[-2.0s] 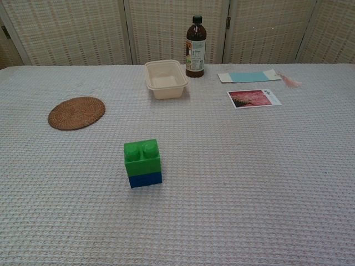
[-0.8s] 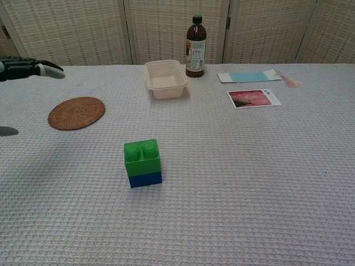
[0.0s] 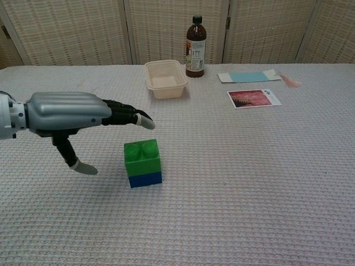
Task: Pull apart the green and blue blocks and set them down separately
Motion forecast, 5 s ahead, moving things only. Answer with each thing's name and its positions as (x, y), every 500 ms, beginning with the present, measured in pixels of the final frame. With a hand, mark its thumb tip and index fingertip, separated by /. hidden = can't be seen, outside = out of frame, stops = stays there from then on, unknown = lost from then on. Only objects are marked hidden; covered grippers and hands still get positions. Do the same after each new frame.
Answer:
green block: (142, 157) (142, 157) (142, 157) (141, 157) (141, 153) (138, 139) (130, 117) (131, 102) (137, 98) (141, 95) (146, 92)
blue block: (144, 170) (144, 170) (144, 170) (144, 169) (147, 165) (147, 153) (142, 133) (145, 118) (150, 115) (154, 112) (157, 109)
left robot hand: (97, 172)/(154, 127) (115, 172)/(170, 133) (120, 176)/(174, 142) (123, 172)/(166, 150) (128, 167)/(161, 147) (126, 155)/(159, 130) (117, 135)/(152, 107) (118, 120)/(154, 90) (124, 117)/(161, 87) (128, 113)/(164, 83) (132, 110)/(167, 80)
right robot hand: outside outside outside outside outside outside outside (313, 106)/(285, 72) (240, 111)/(216, 85) (205, 98)/(187, 73) (183, 102)/(169, 78)

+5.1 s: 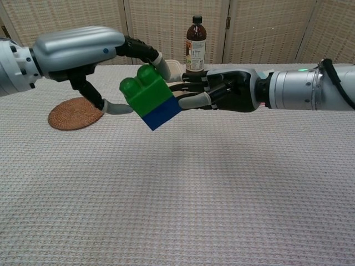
green block: (146, 91) (141, 89) (141, 90) (142, 87) (141, 85) (139, 80) (133, 70) (113, 82) (85, 112) (69, 123) (64, 133)
blue block: (158, 108) (152, 105) (151, 106) (152, 104) (151, 102) (152, 104) (161, 104) (203, 109) (264, 120) (287, 130) (288, 138)
left robot hand: (133, 109)/(168, 79) (130, 106)/(165, 76) (130, 108)/(164, 78) (133, 106)/(167, 76) (133, 104)/(167, 74) (132, 99)/(166, 68) (127, 89)/(159, 58) (108, 101)/(136, 69) (82, 129)/(107, 98) (69, 137)/(88, 110) (64, 146)/(83, 120)
right robot hand: (179, 103)/(165, 80) (165, 104)/(155, 82) (158, 104)/(153, 84) (155, 105)/(152, 85) (153, 106)/(152, 85) (156, 108)/(153, 88) (167, 111)/(161, 90) (210, 118)/(201, 92) (272, 130)/(257, 99) (295, 141)/(279, 110) (296, 148)/(278, 119)

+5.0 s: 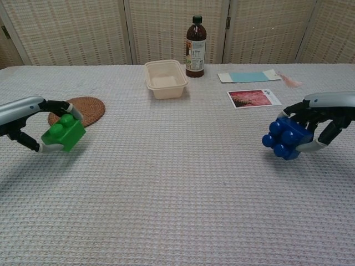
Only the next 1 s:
green block: (64, 133) (74, 144) (81, 151)
blue block: (288, 138) (265, 144) (261, 147)
left robot hand: (64, 146)/(83, 120) (57, 146)/(81, 103) (22, 126)/(40, 70)
right robot hand: (296, 148)/(278, 119) (304, 133)/(274, 94) outside

